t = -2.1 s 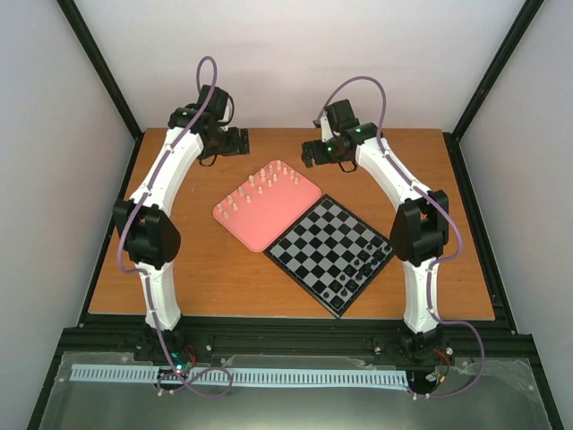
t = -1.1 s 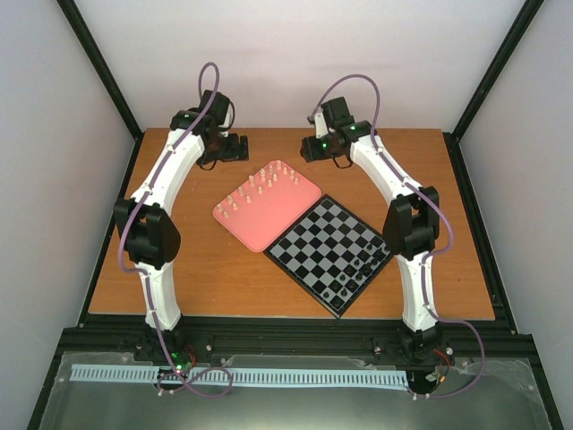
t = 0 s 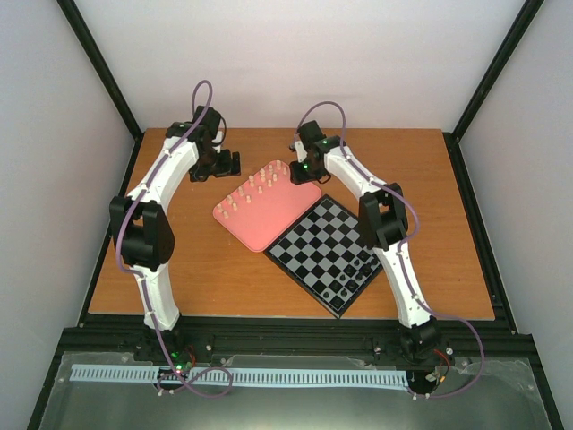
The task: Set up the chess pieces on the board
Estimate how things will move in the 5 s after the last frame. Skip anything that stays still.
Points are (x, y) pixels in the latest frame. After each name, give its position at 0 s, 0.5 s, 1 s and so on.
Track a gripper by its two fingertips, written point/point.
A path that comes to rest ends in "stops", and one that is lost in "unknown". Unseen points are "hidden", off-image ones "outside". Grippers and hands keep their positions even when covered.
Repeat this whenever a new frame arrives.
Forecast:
robot's right gripper: (291, 181)/(301, 179) (291, 182)/(301, 180) (291, 183)/(299, 181) (294, 181)/(295, 180) (301, 177)/(302, 177) (339, 201)/(341, 201) (337, 207)/(339, 207) (335, 204)/(337, 203) stops

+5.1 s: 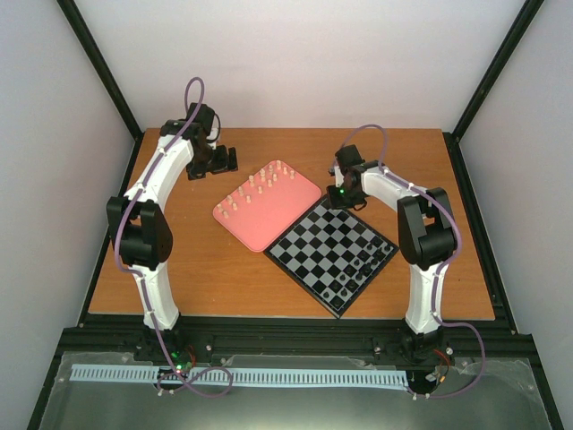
robot's right gripper: (333, 206)/(335, 206) (332, 207)/(336, 206) (326, 201)/(342, 199) (294, 154)/(309, 152) (283, 169)/(296, 167) (286, 170)/(296, 168) (286, 175)/(296, 174) (288, 176)/(293, 175) (290, 175)/(292, 175) (310, 172)/(312, 172) (325, 195)/(327, 195)

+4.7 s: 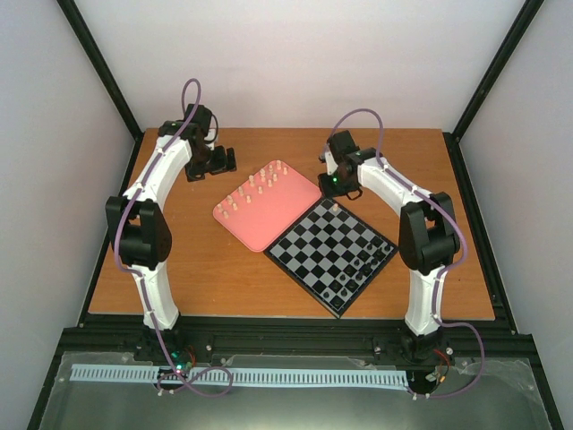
robot's right gripper: (324, 193)/(326, 192) (325, 197)/(328, 196) (326, 200)/(328, 200) (325, 203)/(328, 203) (322, 204)/(331, 202) (311, 175)/(326, 172) (283, 168)/(296, 165) (277, 167)/(287, 165) (278, 167)/(288, 166) stops

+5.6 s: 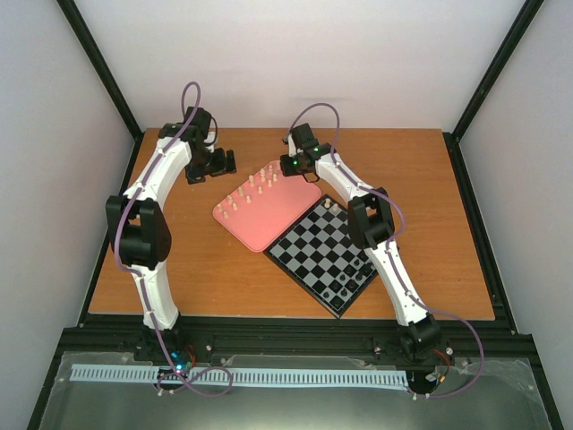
robot's left gripper: (205, 180)/(235, 172) (205, 180)/(234, 172) (205, 180)/(234, 172) (205, 180)/(234, 172) (205, 180)/(234, 172) (204, 180)/(234, 172) (204, 180)/(234, 172) (204, 180)/(234, 172) (212, 178)/(242, 172) (249, 153)/(275, 154) (266, 150)/(286, 154)
robot's right gripper: (282, 170)/(285, 169) (286, 159)/(288, 158) (313, 196)/(315, 196) (324, 210)/(326, 210) (326, 215)/(328, 215) (328, 213)/(330, 213) (325, 214)/(330, 214) (319, 208)/(332, 206) (318, 166)/(334, 165) (342, 163)/(357, 165) (355, 169)/(370, 172)

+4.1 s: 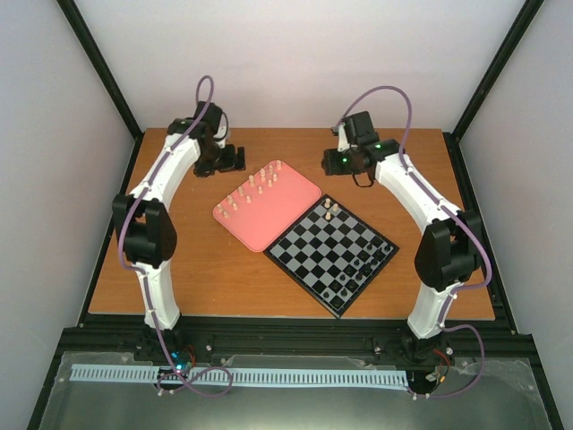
robot's left gripper: (216, 173)/(246, 169) (251, 154)/(275, 155) (267, 150)/(287, 154) (271, 158)/(288, 163) (273, 161)/(289, 165) (276, 160)/(288, 163) (276, 160)/(288, 163) (276, 164)/(286, 166) (274, 165)/(284, 167) (274, 166)/(278, 167) (275, 165)/(278, 166)
robot's right gripper: (323, 165)/(339, 164) (342, 163)/(357, 164) (355, 169)/(369, 172) stops

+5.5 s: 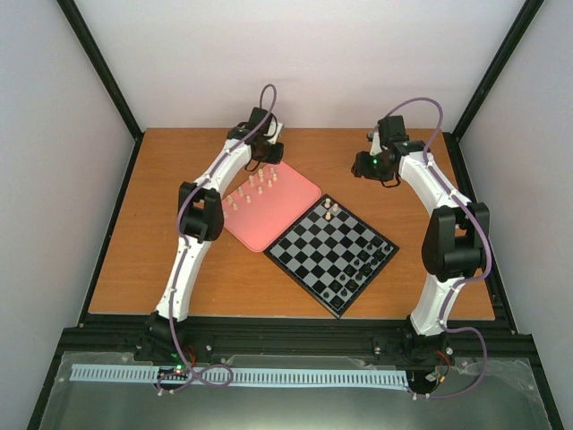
white chess knight: (278, 163) (285, 162) (313, 199) (307, 195) (299, 180) stops
robot's left gripper: (276, 157)/(279, 157) (284, 158)/(287, 158) (309, 196)/(309, 196) (300, 193)/(310, 199) (275, 167)/(296, 168) (294, 168)/(310, 162) (251, 154)/(270, 147) (192, 175)/(216, 167) (193, 196)/(217, 189) (193, 196)/(217, 188) (197, 199)/(220, 191)
robot's right gripper: (353, 171)/(367, 174) (357, 176)/(372, 179) (361, 181)/(376, 184) (361, 186)/(379, 189) (357, 178)/(381, 182) (355, 172)/(379, 176) (333, 163)/(355, 164) (288, 155)/(305, 153) (268, 165)/(283, 164) (269, 171)/(283, 170) (270, 173)/(282, 171)

